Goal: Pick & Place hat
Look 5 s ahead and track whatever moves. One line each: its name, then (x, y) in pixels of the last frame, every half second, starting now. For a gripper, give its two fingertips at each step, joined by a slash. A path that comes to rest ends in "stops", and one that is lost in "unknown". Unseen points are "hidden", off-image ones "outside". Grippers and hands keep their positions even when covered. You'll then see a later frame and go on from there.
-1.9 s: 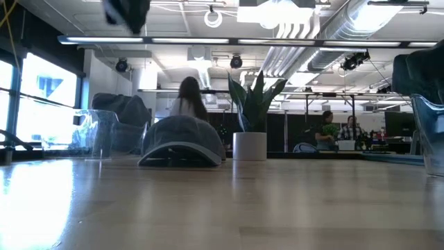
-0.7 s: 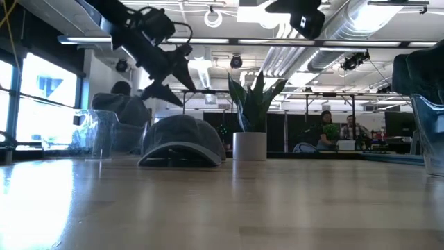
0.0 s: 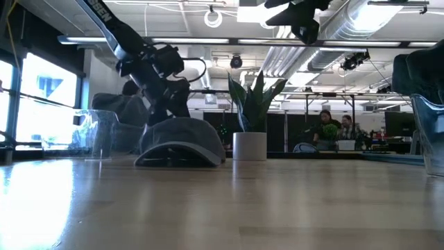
dark gray baseball cap: (181, 143) (180, 144) (192, 137) (194, 141) (199, 136) (220, 69) (230, 1) (233, 1) (237, 1) (245, 1) hidden
robot's left gripper: (182, 137)/(193, 126) (190, 126)/(190, 125) (198, 101)/(199, 98) (194, 116)/(197, 107) (197, 135)/(198, 130) (210, 5)/(210, 4) outside outside outside outside outside
robot's right gripper: (268, 7)/(268, 22) (259, 4)/(261, 18) (258, 7)/(261, 21) (258, 7)/(261, 21) (258, 4)/(261, 19) outside outside outside outside outside outside

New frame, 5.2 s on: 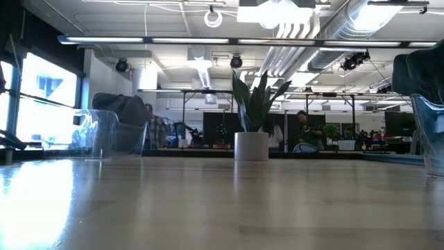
dark gray baseball cap: hidden hidden (264, 1) (272, 1) (281, 1) (288, 1) hidden hidden hidden hidden (282, 2)

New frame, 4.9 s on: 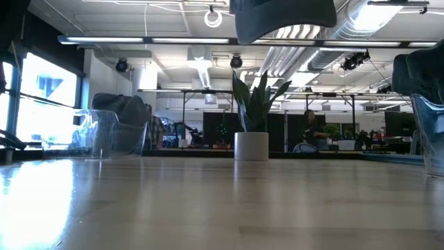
dark gray baseball cap: (283, 2) (277, 4) (276, 3) (219, 30) (162, 57) (122, 76) (114, 94) (114, 111) (112, 116) (111, 122) (111, 123)
robot's left gripper: outside outside outside outside (170, 36)/(170, 36) (147, 51)/(147, 51) (140, 64)/(140, 64) (139, 87)/(139, 87) (127, 94)/(127, 94) (121, 90)/(127, 88) (125, 65)/(132, 60)

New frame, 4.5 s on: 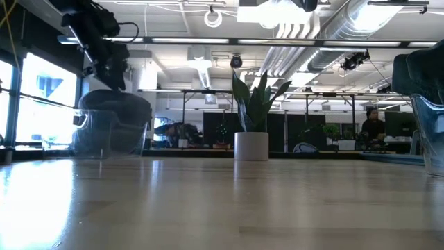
robot's left gripper: (121, 90)/(127, 88) (125, 65)/(132, 60) (108, 89)/(117, 85) (108, 102)/(117, 103) (113, 90)/(122, 90) (141, 54)/(148, 47) (150, 48)/(158, 40) (151, 48)/(159, 39) (158, 41)/(166, 32) (159, 40)/(166, 31) (157, 25)/(158, 23)
robot's right gripper: outside outside outside outside outside outside outside outside (354, 45)/(354, 45) (347, 61)/(347, 61) (347, 61)/(347, 62)

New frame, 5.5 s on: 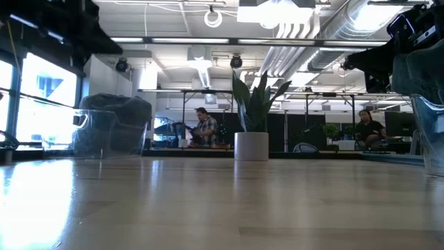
robot's left gripper: (126, 50)/(126, 50) (129, 58)/(129, 58) (105, 57)/(105, 57) (106, 55)/(106, 55) (110, 79)/(109, 78) (107, 76)/(107, 76) (111, 61)/(111, 61) stops

